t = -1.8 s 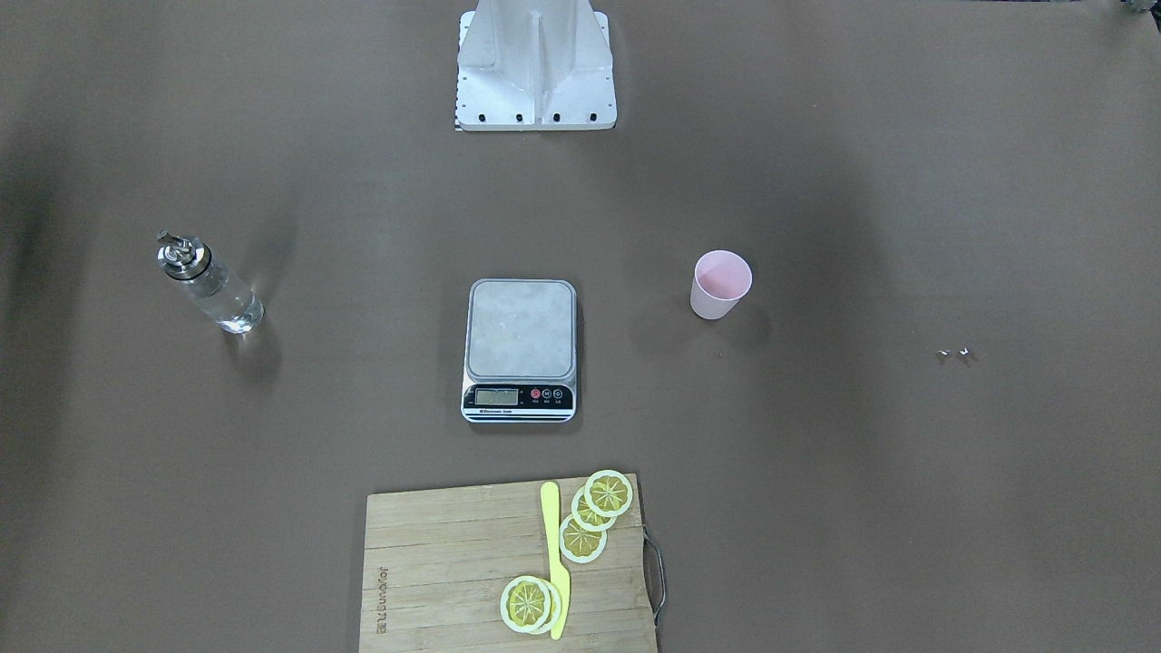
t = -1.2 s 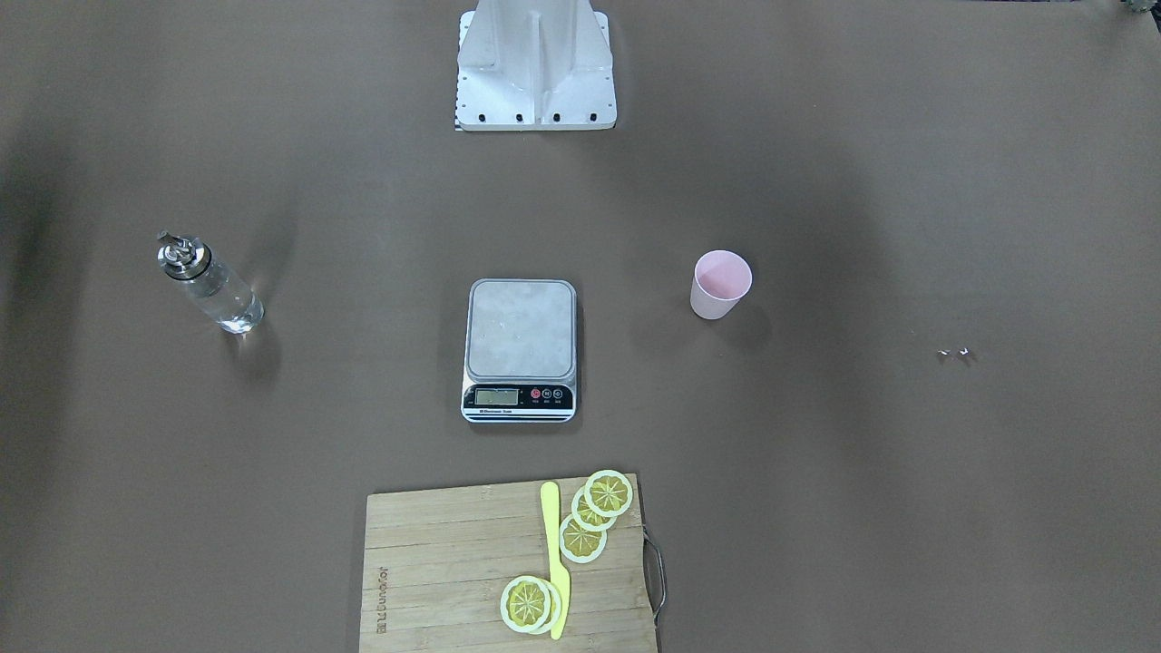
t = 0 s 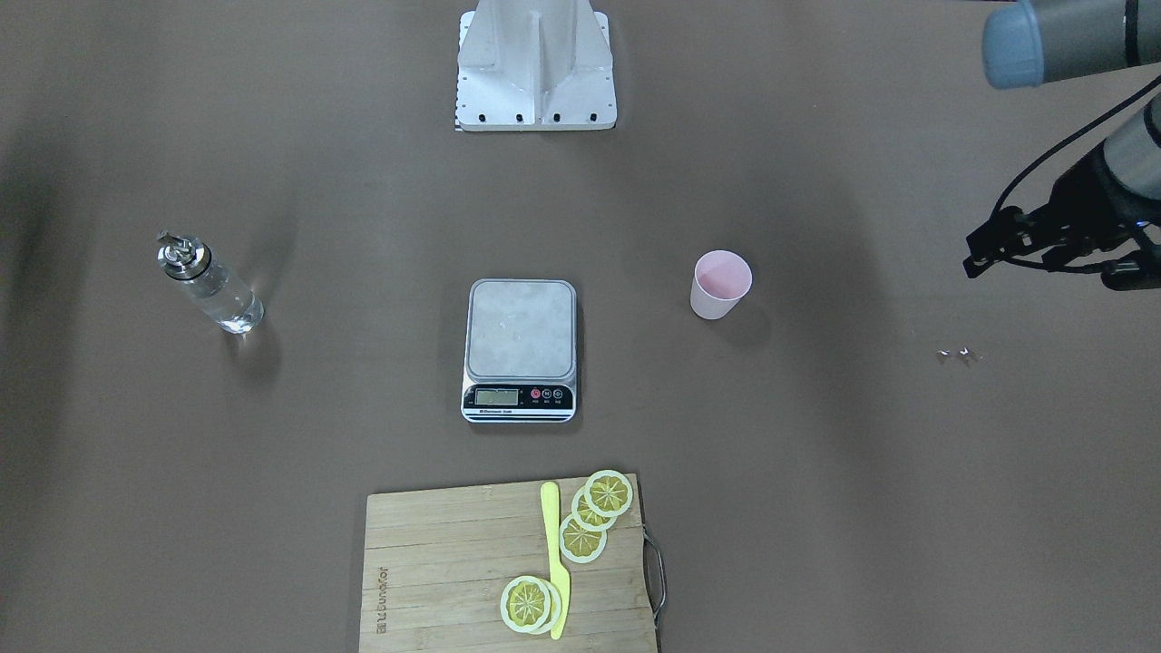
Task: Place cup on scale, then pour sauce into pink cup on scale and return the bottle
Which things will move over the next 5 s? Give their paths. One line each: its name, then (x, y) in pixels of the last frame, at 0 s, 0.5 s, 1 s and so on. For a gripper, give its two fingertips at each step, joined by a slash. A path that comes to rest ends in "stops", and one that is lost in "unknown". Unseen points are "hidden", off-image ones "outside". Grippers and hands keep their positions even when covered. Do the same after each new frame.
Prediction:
robot's left gripper: (1043, 266)/(970, 271) (950, 257)/(880, 264) (872, 241)/(806, 248) (809, 234)/(746, 241) (786, 242)/(729, 250) (779, 254)/(729, 261) (778, 264)/(730, 271) (777, 276)/(736, 282) (775, 283)/(736, 289) (768, 280)/(730, 286) (760, 277)/(723, 283)
robot's right gripper: outside outside outside outside outside (55, 268)/outside (106, 269)/(50, 318) (140, 261)/(92, 314) (157, 249)/(117, 305) (176, 250)/(139, 308) (195, 252)/(162, 310)

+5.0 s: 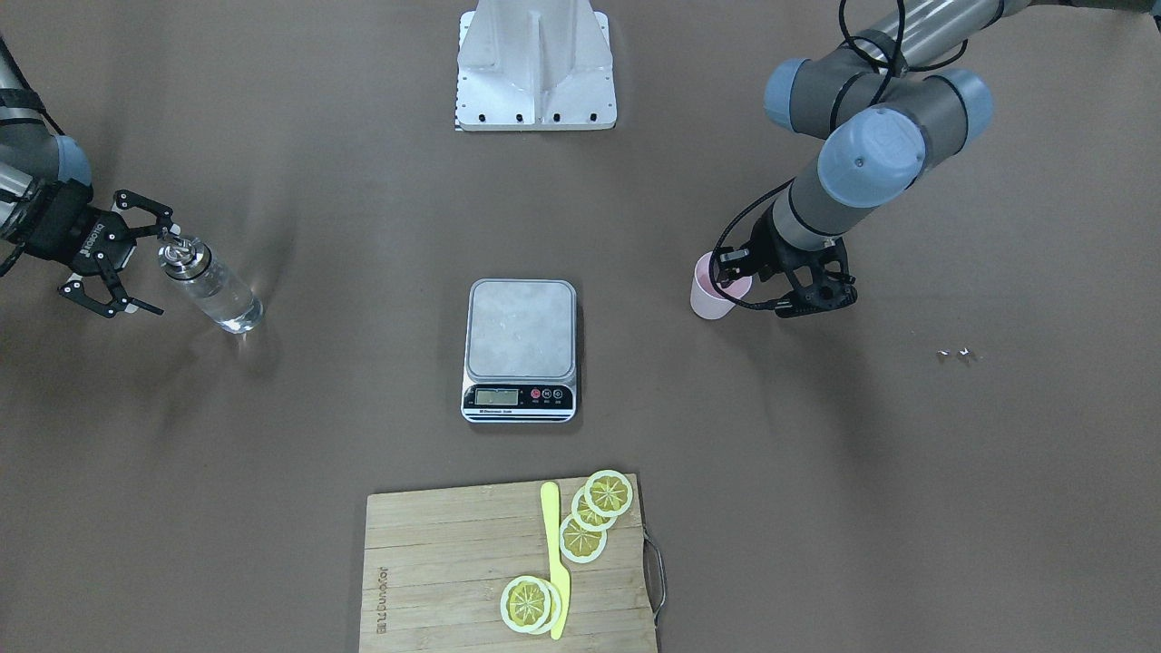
pink plastic cup: (720, 285) (716, 283) (712, 282) (700, 281) (667, 282) (634, 285) (596, 300) (558, 315) (526, 328) (522, 325) (518, 322)
clear glass bottle with metal spout: (214, 287) (218, 285) (222, 283) (226, 280) (228, 277) (232, 275) (248, 288) (264, 300) (282, 310) (313, 306) (345, 302)
robot's left gripper: (759, 277)/(723, 283) (750, 278)/(725, 282) (738, 281)/(735, 281) (731, 271)/(729, 271) (705, 262)/(702, 263) (659, 271)/(657, 272) (610, 289)/(608, 290) (570, 313)/(568, 314) (546, 308)/(544, 309) stops
robot's right gripper: (195, 252)/(162, 310) (217, 252)/(186, 309) (239, 252)/(208, 308) (247, 252)/(218, 309) (251, 256)/(221, 313) (253, 264)/(231, 307) (256, 264)/(235, 304) (279, 270)/(258, 312) (301, 301)/(277, 344) (325, 304)/(297, 348) (366, 296)/(336, 339)

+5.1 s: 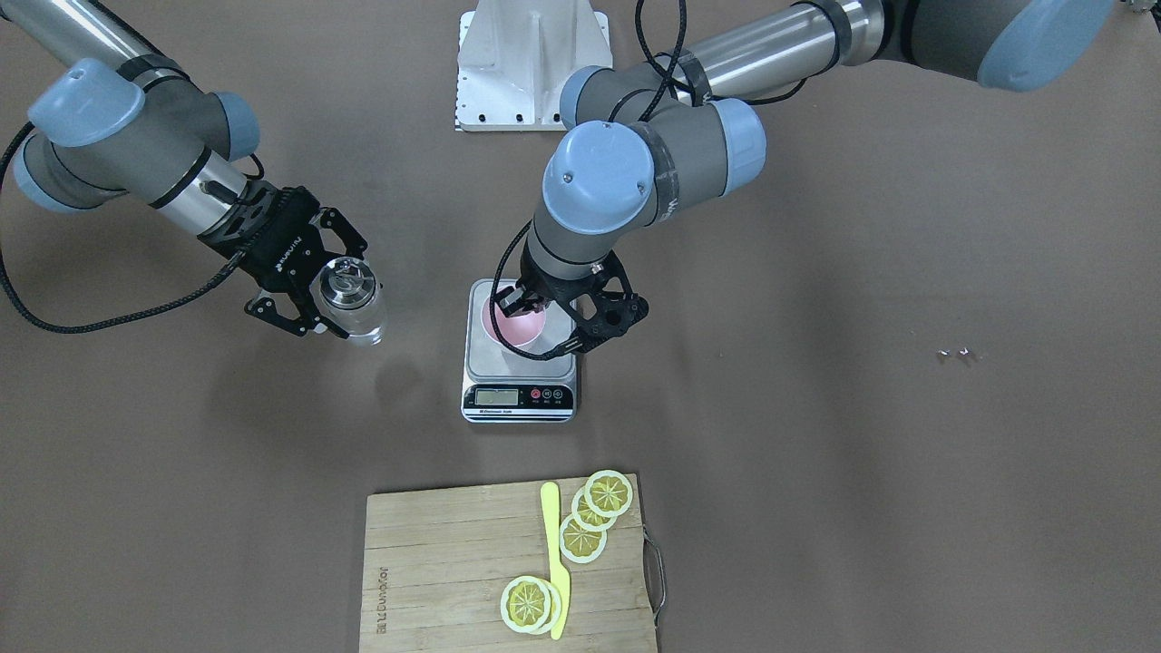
clear glass bottle with metal spout: (354, 301) (370, 302) (386, 302) (400, 302) (405, 302) (407, 304) (407, 307) (405, 312) stops
robot's left gripper: (539, 303)/(536, 304) (558, 286)/(512, 309) (611, 256)/(549, 280) (671, 247)/(605, 267) (745, 245)/(679, 258) (836, 246)/(770, 255) (955, 251)/(887, 257) (1066, 258)/(994, 260) outside/(1093, 259) outside/(1155, 271) outside
robot's right gripper: (375, 293)/(345, 335) (383, 283)/(353, 325) (398, 289)/(367, 330) (410, 296)/(379, 335) (414, 291)/(383, 328) (413, 294)/(382, 330) (410, 300)/(379, 334) (407, 301)/(375, 334) stops

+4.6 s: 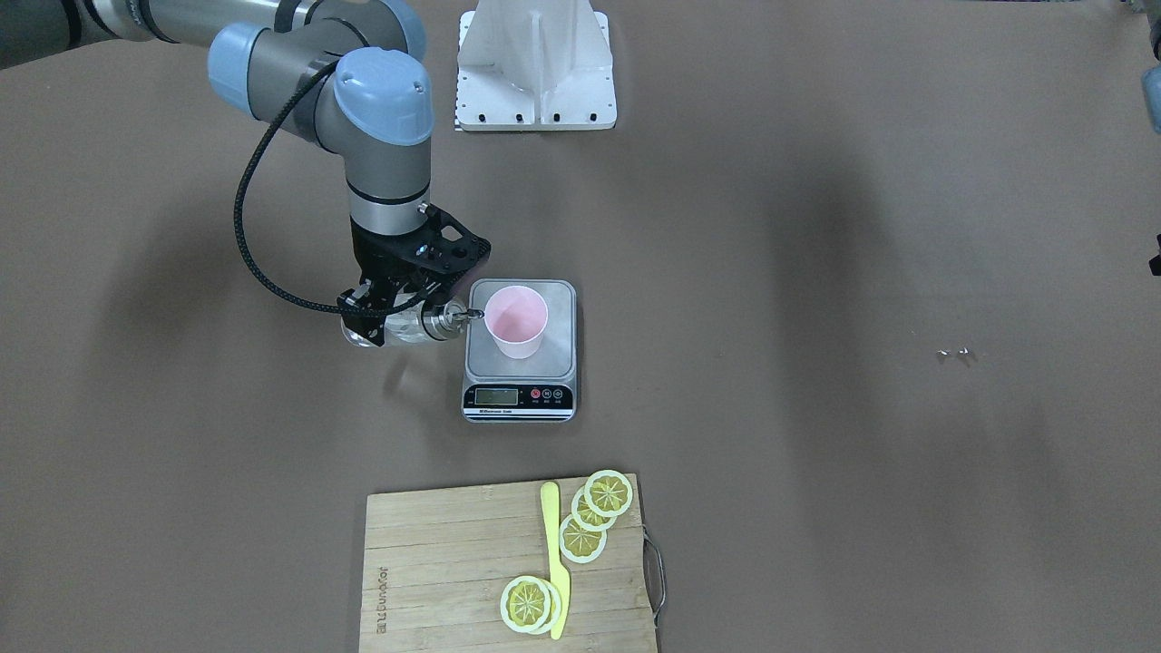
clear glass bottle with metal spout: (403, 323) (403, 318) (404, 313) (402, 308) (394, 302) (386, 297) (383, 292) (387, 287) (380, 283) (373, 278) (372, 273)
robot's left gripper: outside/(1157, 271) outside outside/(1158, 256) outside/(1150, 237) outside/(1146, 224) stops
robot's right gripper: (409, 311)/(376, 342) (403, 308)/(369, 338) (404, 302)/(371, 330) (408, 298)/(376, 325) (397, 295)/(366, 321) (386, 291)/(355, 315) (381, 287)/(352, 310) (388, 284)/(361, 305) (383, 281)/(357, 300) (370, 276)/(344, 294) (363, 267)/(338, 283)

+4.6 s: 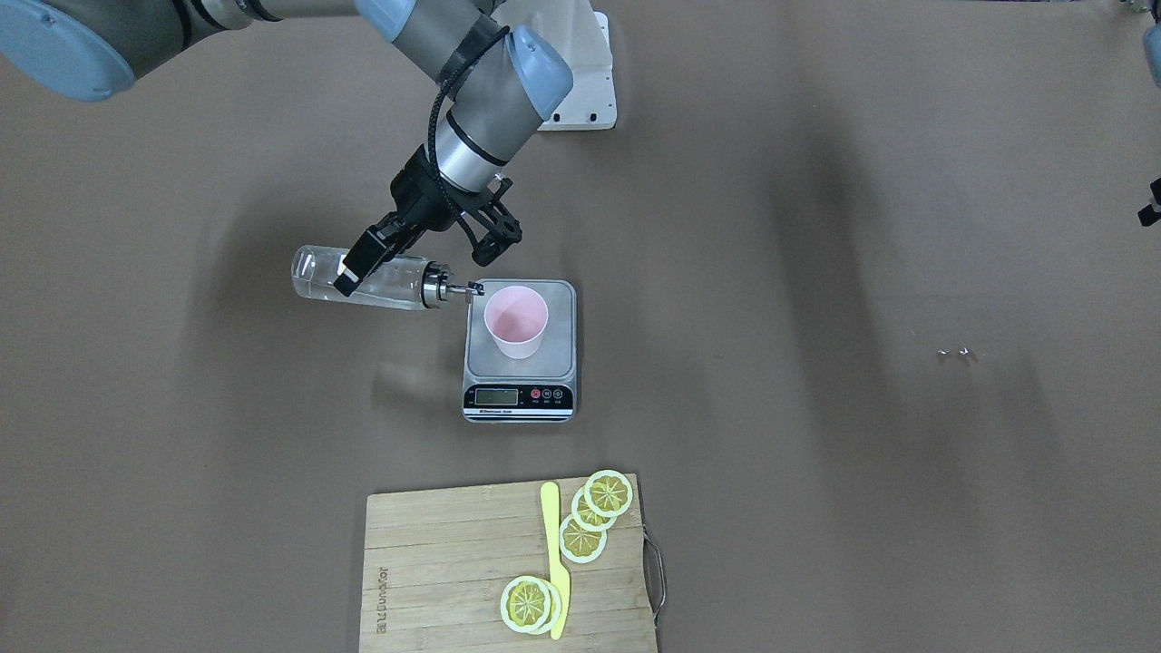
clear glass bottle with metal spout: (372, 278) (372, 272) (372, 266) (374, 264) (376, 264) (376, 265) (363, 280) (350, 296) (322, 310) (266, 315) (199, 309)
robot's left gripper: outside/(1145, 222) outside/(1145, 222) outside/(1145, 223) outside/(1144, 223) outside/(1143, 224) outside/(1143, 224) outside/(1144, 226) outside/(1147, 227) outside/(1151, 230) outside outside
robot's right gripper: (367, 274)/(342, 292) (364, 266)/(340, 281) (364, 263)/(342, 277) (365, 262)/(345, 276) (364, 262)/(344, 275) (368, 262)/(345, 275) (380, 263)/(353, 277) (372, 285)/(338, 307) (335, 308)/(297, 338) (277, 310)/(237, 344) (214, 301)/(174, 339)

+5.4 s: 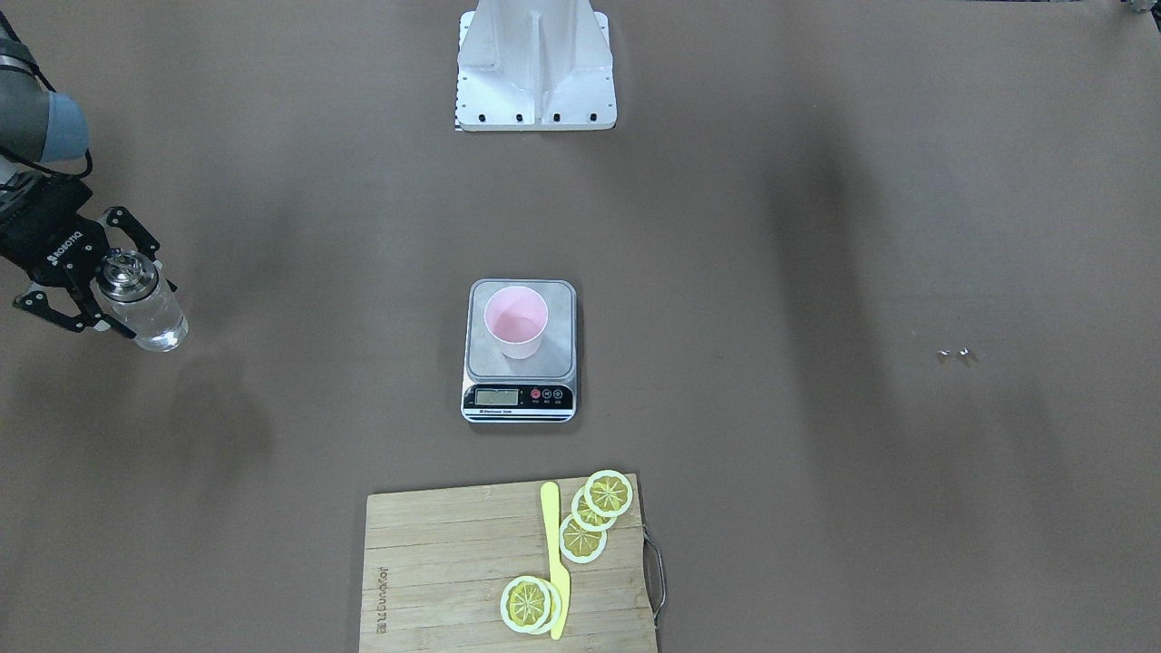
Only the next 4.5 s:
clear glass bottle with metal spout: (143, 303) (130, 286) (118, 290) (107, 296) (98, 302) stops
robot's right gripper: (172, 294)/(135, 334) (159, 277)/(127, 319) (144, 277)/(114, 318) (134, 283)/(103, 323) (125, 290)/(94, 330) (126, 293)/(95, 333) (126, 293)/(93, 334) (125, 287)/(88, 335) (112, 272)/(67, 327) (69, 245)/(22, 300)

